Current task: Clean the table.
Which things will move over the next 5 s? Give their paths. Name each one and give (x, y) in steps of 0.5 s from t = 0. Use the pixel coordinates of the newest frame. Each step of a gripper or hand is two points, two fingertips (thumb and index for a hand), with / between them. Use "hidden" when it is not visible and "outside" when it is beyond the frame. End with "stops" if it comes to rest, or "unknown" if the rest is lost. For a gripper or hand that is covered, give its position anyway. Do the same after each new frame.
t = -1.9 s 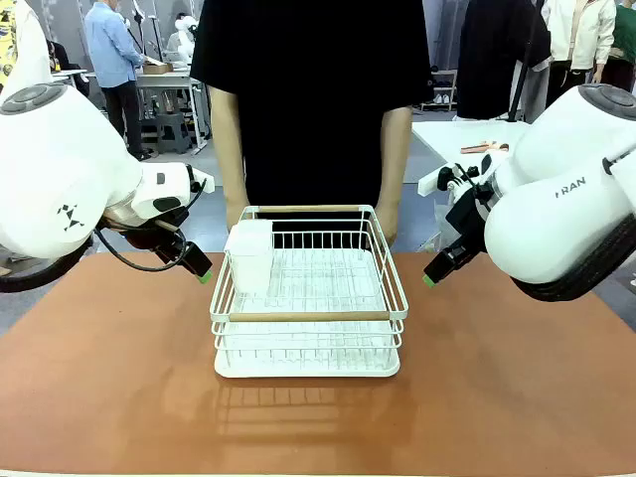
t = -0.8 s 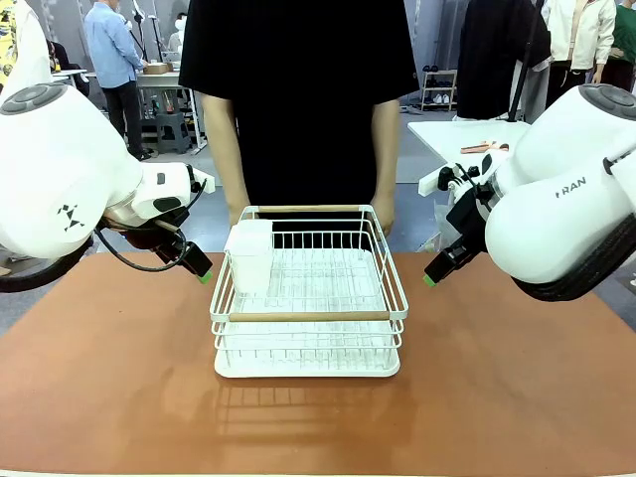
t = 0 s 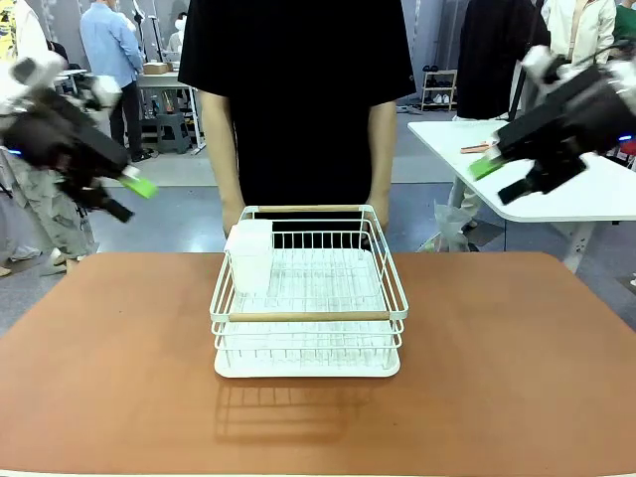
pink lint roller: (472, 150) (472, 150) (472, 150) (472, 150) (472, 150) (472, 150) (472, 150) (480, 150) (510, 133) (494, 137) (459, 152)
hand on the left: (241, 236)/(237, 248) (245, 236)/(240, 247) (245, 236)/(240, 247) (256, 237)/(251, 248) (267, 238)/(261, 249) (277, 238)/(271, 249) (339, 238)/(329, 249) (354, 238)/(341, 248) (342, 238)/(330, 247) (324, 235)/(316, 245) (310, 228)/(303, 239)
hand on the right: (368, 230)/(373, 241) (371, 233)/(376, 244) (371, 234)/(376, 245) (403, 205)/(410, 215) (436, 177)/(445, 185) (469, 148)/(480, 154) (465, 141)/(477, 140) (472, 147)/(486, 149) (505, 133)/(517, 137) (492, 136)/(499, 150) (461, 151)/(463, 172)
robot's left gripper: (159, 204)/(139, 223) (25, 176)/(42, 227) outside stops
robot's right gripper: (498, 201)/(471, 179) (603, 212)/(609, 153) outside stops

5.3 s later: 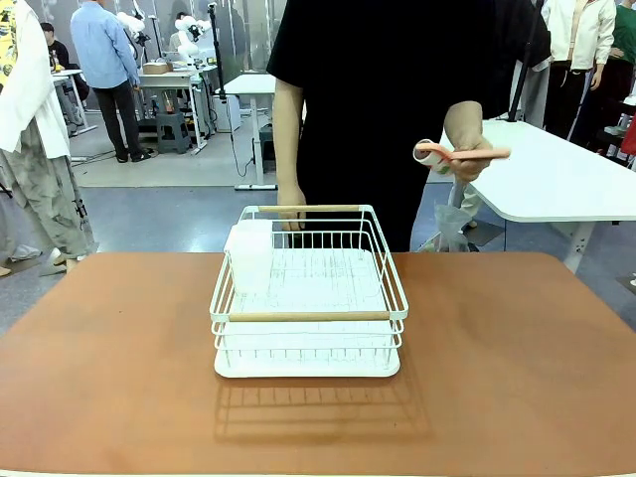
pink lint roller: (450, 156) (482, 169) (498, 175) (493, 177) (496, 179) (501, 181) stops
hand on the left: (303, 223)/(296, 233) (292, 228)/(287, 240) (286, 233)/(280, 244) (269, 233)/(262, 245) (264, 231)/(257, 244) stops
hand on the right: (456, 156)/(458, 175) (493, 159)/(485, 179) (510, 163)/(503, 185) (504, 166)/(498, 187) (506, 168)/(499, 190) (511, 170)/(502, 192) (513, 169)/(505, 190) (511, 169)/(504, 190) (509, 168)/(503, 191) (498, 174)/(494, 195) (450, 202)/(448, 218)
robot's right gripper: outside outside outside (604, 187)/(588, 123) (575, 180)/(561, 120) (561, 184)/(548, 126) (560, 186)/(546, 129) (547, 175)/(541, 152) (543, 171)/(541, 163) (545, 172)/(543, 164) (546, 175)/(543, 162)

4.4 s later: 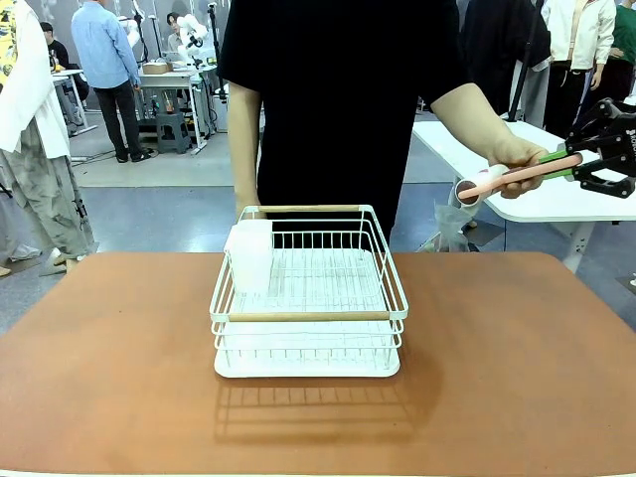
white wire dish rack: (308, 293) (308, 293) (308, 293) (308, 293) (308, 293) (308, 293) (308, 293) (308, 293) (308, 293) (307, 282) (306, 243)
pink lint roller: (504, 179) (504, 179) (504, 180) (504, 180) (504, 180) (504, 180) (504, 180) (504, 180) (504, 180) (504, 180) (498, 193)
hand on the left: (260, 230)/(253, 242) (260, 231)/(253, 244) (259, 232)/(253, 245) (252, 235)/(246, 248) (241, 240)/(235, 252) (230, 245)/(224, 257) (224, 247)/(219, 260) (223, 250)/(221, 264) (234, 252)/(226, 269) (241, 238)/(228, 252) (247, 204)/(234, 217)
hand on the right: (508, 168)/(503, 191) (460, 196)/(457, 213) (412, 224)/(412, 236) (385, 237)/(386, 246) (371, 239)/(374, 248) (358, 241)/(363, 250) (363, 245)/(366, 255) (387, 252)/(387, 262) (377, 256)/(392, 272) (357, 246)/(379, 258) (351, 213)/(374, 223)

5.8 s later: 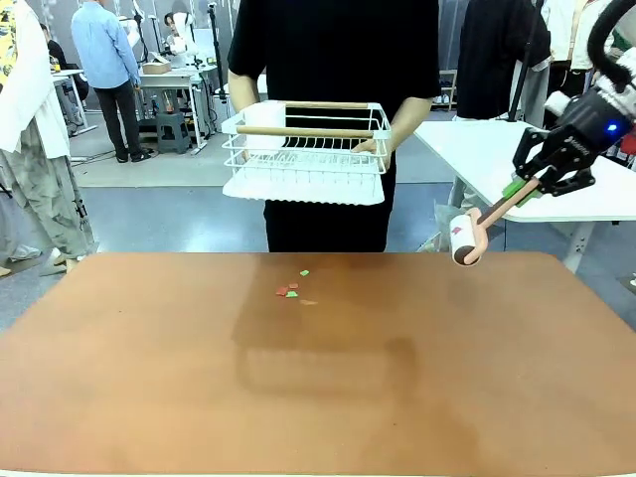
white wire dish rack: (306, 154) (312, 153) (295, 145) (277, 145) (279, 141) (281, 139) (281, 137) (280, 136) (277, 135) stops
pink lint roller: (482, 227) (472, 236) (465, 241) (444, 246) (442, 247) (433, 254) (422, 263) (398, 265) (373, 265) (342, 267) (316, 267)
hand on the left: (255, 142)/(245, 155) (255, 142)/(246, 156) (240, 133)/(230, 145) (229, 132)/(217, 145) (235, 131)/(224, 144) (237, 129)/(227, 143) (237, 128)/(227, 142) (235, 127)/(225, 141) stops
hand on the right: (353, 150)/(375, 162) (353, 149)/(376, 161) (337, 138)/(357, 150) (323, 139)/(342, 151) (324, 138)/(343, 150) (325, 136)/(344, 148) (325, 134)/(344, 146) (323, 133)/(342, 146) stops
robot's right gripper: (514, 203)/(505, 197) (502, 213)/(494, 207) (499, 215)/(490, 209) (466, 226)/(459, 221) (467, 227)/(461, 221) (469, 227)/(462, 221) (450, 244)/(443, 239) (422, 249)/(416, 244) (397, 252)/(391, 246) (367, 255)/(361, 249) (344, 260)/(339, 254)

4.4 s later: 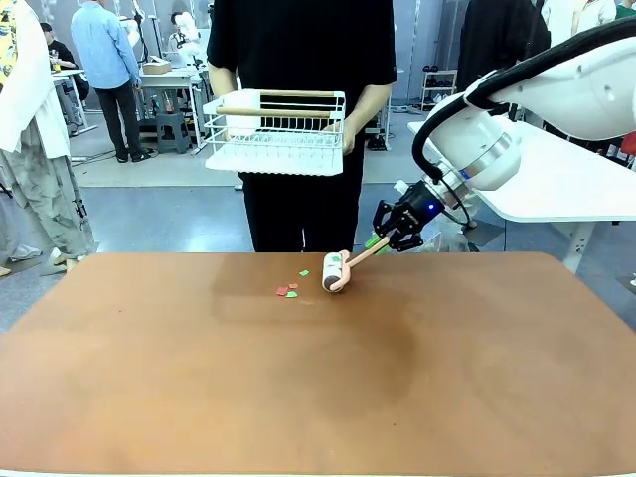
pink lint roller: (347, 266) (321, 267) (298, 267) (284, 267) (288, 267) (316, 262) (352, 250) (360, 263) (358, 279) (333, 281) (294, 282)
small green paper scrap: (304, 272) hidden (289, 260) (274, 258) (281, 258) hidden hidden hidden hidden hidden (280, 272)
larger red paper scrap: (282, 291) (282, 291) (282, 291) (277, 282) (278, 288) (295, 287) (332, 276) (342, 291) (345, 309) (319, 296) (281, 305)
small red paper scrap: (293, 285) (293, 285) hidden (272, 269) hidden hidden hidden hidden hidden (305, 284) hidden
robot's right gripper: (373, 255)/(367, 249) (348, 259)/(342, 253) (324, 263)/(319, 257) (311, 264)/(306, 257) (313, 261)/(307, 255) (344, 251)/(338, 244) (383, 235)/(377, 228) (394, 257)/(388, 250) (387, 267)/(381, 261) (360, 271)/(355, 265) (321, 276)/(315, 270)

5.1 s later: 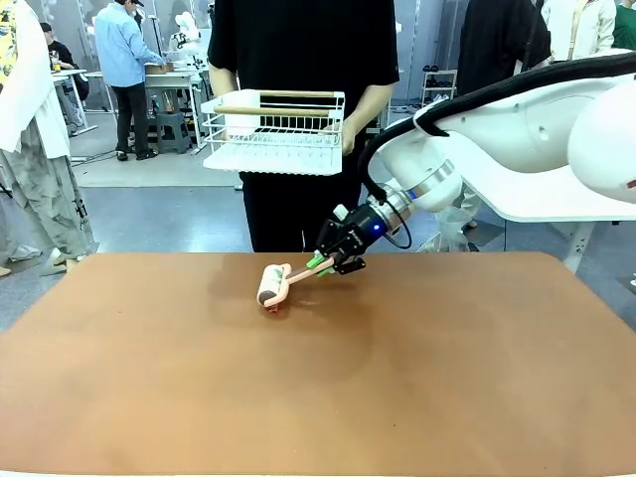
white wire dish rack: (273, 133) (264, 132) (260, 131) (260, 133) (273, 134) (293, 135) (303, 137) (304, 146) (284, 169) (283, 212) (312, 267)
pink lint roller: (286, 282) (267, 282) (286, 276) (337, 254) (400, 234) (465, 219) (488, 222) stops
small green paper scrap: (280, 272) hidden (276, 265) (321, 245) (381, 226) (444, 213) (468, 219) stops
larger green paper scrap: hidden (246, 276) (275, 273) (326, 251) (387, 233) (450, 221) (474, 227) stops
larger red paper scrap: (273, 308) (250, 291) (277, 292) (329, 272) hidden hidden hidden hidden hidden hidden hidden
small red paper scrap: hidden (247, 282) (275, 281) (327, 259) (389, 242) (453, 231) (477, 237) stops
hand on the left: (233, 126)/(224, 139) (225, 125)/(216, 138) (221, 124)/(212, 137) (222, 126)/(213, 138) (231, 127)/(222, 140) (244, 127)/(236, 141) (255, 130)/(246, 144) (258, 135)/(248, 149) (235, 151)/(223, 165) (226, 184)/(212, 196) (248, 223)/(236, 235)
hand on the right: (320, 132)/(339, 145) (312, 132)/(331, 145) (308, 131)/(328, 144) (308, 133)/(328, 145) (318, 133)/(338, 146) (334, 133)/(354, 146) (344, 136)/(365, 149) (347, 143)/(368, 156) (330, 158)/(351, 170) (329, 188)/(352, 198) (352, 230)/(376, 240)
robot's right gripper: (313, 277)/(307, 270) (296, 279)/(290, 272) (309, 274)/(303, 268) (367, 243)/(362, 236) (440, 215)/(432, 209) (496, 199)/(485, 194) (518, 202)/(507, 198) stops

